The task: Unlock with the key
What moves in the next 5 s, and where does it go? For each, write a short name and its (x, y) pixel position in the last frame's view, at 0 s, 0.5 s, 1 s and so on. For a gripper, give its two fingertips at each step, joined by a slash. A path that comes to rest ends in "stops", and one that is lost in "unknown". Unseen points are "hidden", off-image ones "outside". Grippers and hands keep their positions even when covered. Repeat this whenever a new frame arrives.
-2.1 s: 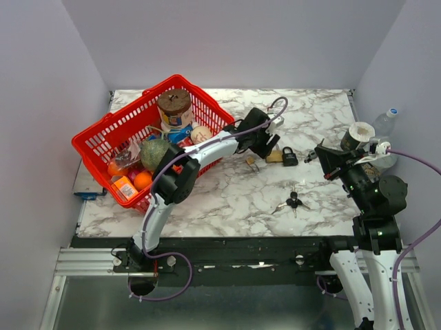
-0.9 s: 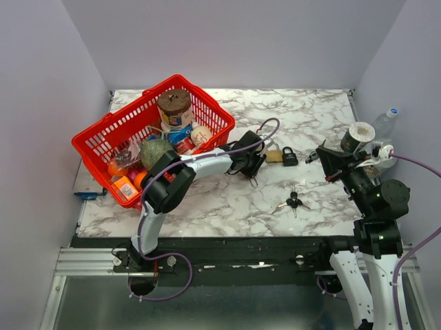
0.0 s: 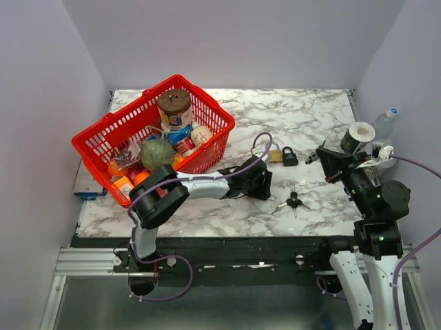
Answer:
key with small dark keychain: (315, 154) (315, 154) (315, 154) (312, 155) (306, 157) (302, 158) (302, 158) (302, 158) (302, 158) (295, 165) (278, 184)
robot's left gripper: (258, 192)/(270, 196) (253, 193)/(267, 201) (257, 188)/(268, 199) (263, 194)/(266, 198) (247, 192)/(252, 194) (240, 191)/(252, 192) (239, 191)/(251, 193) (240, 191)/(252, 195) (248, 191)/(252, 194) (248, 192)/(253, 194) (243, 182)/(247, 184)
robot's right gripper: (319, 147)/(319, 147) (320, 147)/(320, 147) (320, 147)/(320, 147) (320, 147)/(320, 147) (311, 149)/(311, 149) (306, 151)/(306, 151) (305, 151)/(305, 151) (305, 152)/(305, 152) (305, 152)/(305, 152) (304, 152)/(304, 152) (297, 158)/(297, 158)

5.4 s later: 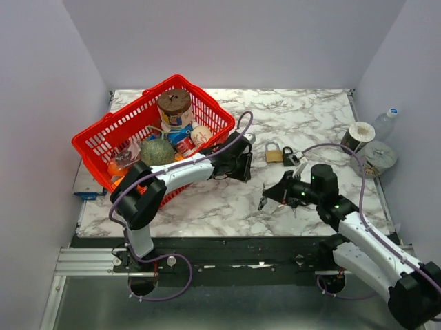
key with small dark keychain: (263, 199) (254, 199) (246, 198) (244, 197) (243, 197) (243, 196) (242, 196) (242, 195) (243, 194) (243, 192) (243, 189)
robot's right gripper: (264, 192)/(264, 192) (249, 193)/(249, 193) (246, 193)/(246, 193) (245, 191)/(245, 191) (244, 191)/(244, 191) (244, 190)/(244, 190) (244, 190)/(244, 190) (244, 188)/(244, 188) (245, 187)/(245, 187) (247, 184)/(247, 184) (245, 181)/(245, 181)

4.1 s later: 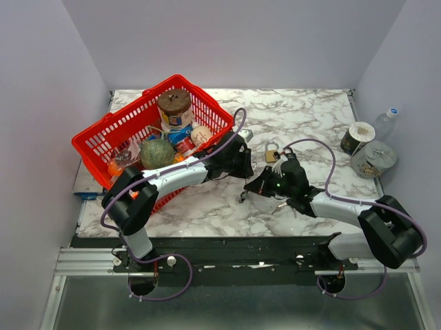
small brass padlock: (250, 169) (249, 168) (248, 167) hidden hidden (239, 181) (243, 183) hidden (243, 183) hidden hidden
key with small dark keychain: (244, 193) (243, 191) (242, 189) (241, 189) (250, 196) (258, 197) (264, 197) (265, 195) (268, 184) (261, 193) (263, 194)
robot's left gripper: (248, 173)/(253, 174) (249, 172)/(253, 172) (247, 169)/(251, 170) (245, 169)/(250, 170) (239, 179)/(243, 180) (235, 179)/(245, 181) (238, 183)/(252, 186) (240, 187)/(254, 192) (245, 161)/(259, 171) (264, 169)/(270, 181) (269, 176)/(272, 183)
robot's right gripper: (246, 186)/(246, 186) (247, 184)/(247, 184) (244, 181)/(244, 181) (243, 181)/(243, 181) (252, 190)/(252, 190) (262, 191)/(262, 191) (267, 191)/(267, 191) (268, 189)/(268, 189) (270, 179)/(270, 179) (263, 186)/(263, 186) (265, 186)/(265, 186)

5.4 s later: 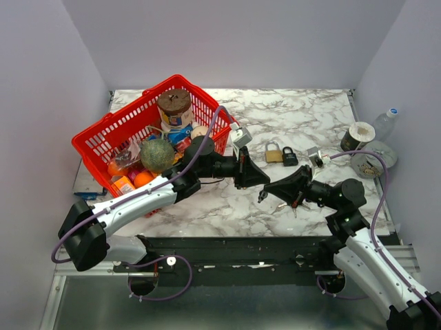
key with small dark keychain: (263, 194) (263, 194) (263, 193) (263, 193) (262, 193) (262, 189) (263, 187) (262, 188) (259, 189) (262, 181) (283, 162)
robot's left gripper: (271, 180)/(271, 180) (270, 180)/(270, 180) (269, 179)/(271, 183) (269, 180)/(269, 180) (268, 179)/(268, 179) (267, 180)/(267, 180) (267, 180)/(267, 180) (267, 181)/(267, 181) (267, 181)/(267, 181) (261, 170)/(266, 180) (256, 178)/(268, 191)
robot's right gripper: (265, 185)/(265, 185) (264, 185)/(264, 185) (265, 185)/(265, 185) (265, 185)/(265, 185) (265, 189)/(267, 180) (266, 190)/(270, 180) (265, 189)/(268, 181) (264, 186)/(266, 181) (263, 184)/(263, 184) (262, 179)/(262, 179) (289, 159)/(289, 159)

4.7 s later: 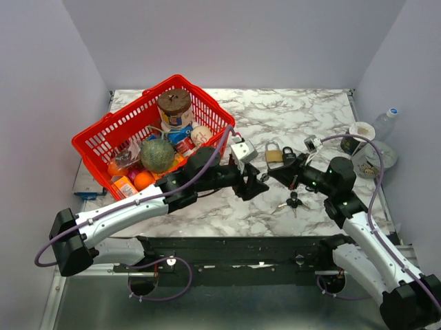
key with small dark keychain: (265, 176) (293, 153) (298, 142) (298, 142) (299, 142) (299, 143) (298, 144) (297, 145) (282, 160) (257, 184) (246, 190)
robot's left gripper: (260, 172)/(269, 186) (253, 191)/(267, 198) (239, 189)/(255, 190) (243, 186)/(258, 186) (244, 180)/(258, 181) (241, 179)/(251, 181) (243, 180)/(249, 181) (245, 181)/(250, 182) (250, 165)/(256, 167) (247, 164)/(252, 166) (244, 163)/(250, 164)
robot's right gripper: (269, 171)/(269, 171) (299, 144)/(299, 144) (303, 138)/(303, 138) (303, 138)/(303, 138) (304, 138)/(304, 138) (304, 138)/(304, 138) (304, 138)/(304, 138) (304, 140)/(304, 140) (288, 153)/(288, 153) (256, 188)/(256, 188) (249, 181)/(249, 181)

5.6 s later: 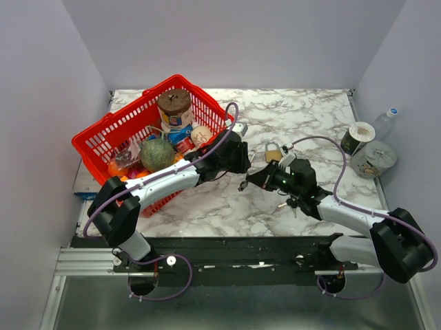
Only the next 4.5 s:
key with small dark keychain: (244, 183) (243, 182) (243, 181) (243, 181) (243, 180) (243, 180) (243, 180) (242, 180) (242, 184) (255, 191)
robot's left gripper: (244, 164)/(250, 165) (245, 163)/(250, 164) (245, 163)/(251, 164) (246, 163)/(252, 164) (246, 163)/(252, 164) (246, 164)/(252, 164) (244, 165)/(250, 166) (242, 166)/(248, 167) (240, 168)/(246, 169) (239, 174)/(245, 175)
robot's right gripper: (247, 177)/(247, 177) (246, 176)/(246, 176) (247, 175)/(247, 175) (247, 174)/(247, 174) (248, 173)/(248, 173) (247, 174)/(247, 174) (247, 172)/(247, 172) (247, 173)/(247, 173) (245, 175)/(245, 175) (260, 186)/(260, 186)

